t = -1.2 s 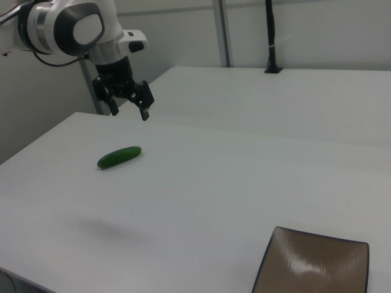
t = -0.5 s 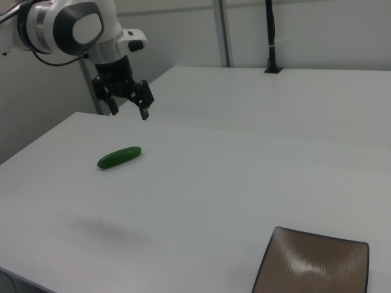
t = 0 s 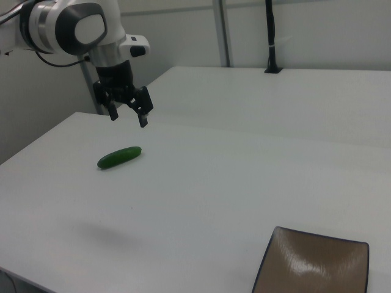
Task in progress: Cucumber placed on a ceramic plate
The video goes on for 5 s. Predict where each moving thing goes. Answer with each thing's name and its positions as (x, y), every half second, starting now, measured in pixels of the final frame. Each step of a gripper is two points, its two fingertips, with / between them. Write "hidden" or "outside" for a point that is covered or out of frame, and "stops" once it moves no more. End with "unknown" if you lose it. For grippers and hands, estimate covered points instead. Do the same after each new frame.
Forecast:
green cucumber: (120, 157) (120, 157) (120, 157) (120, 157) (120, 157) (120, 157) (120, 157) (119, 157) (118, 153) (116, 148) (115, 137)
gripper: (144, 125)/(117, 119) (117, 124)/(105, 109) (118, 127)/(109, 112) (119, 139)/(112, 123) (122, 146)/(113, 129) (127, 151)/(118, 135) (125, 154)/(113, 140) (127, 158)/(115, 147) (125, 157)/(119, 151) (125, 153)/(118, 148) (122, 137)/(115, 132)

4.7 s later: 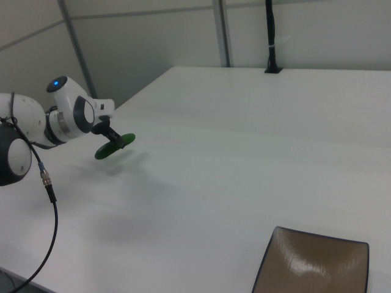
green cucumber: (115, 146) (114, 133) (138, 132) (187, 145) (236, 173) (283, 221) (301, 249) (320, 276) (323, 276) (326, 277) (314, 274)
gripper: (123, 147)/(116, 142) (120, 132)/(112, 127) (139, 121)/(126, 119) (198, 126)/(182, 125) (254, 173)/(234, 171) (301, 216)/(281, 213) (318, 250)/(297, 248) (322, 254)/(290, 250) (292, 210)/(248, 206) (210, 148)/(169, 139) (149, 121)/(121, 109)

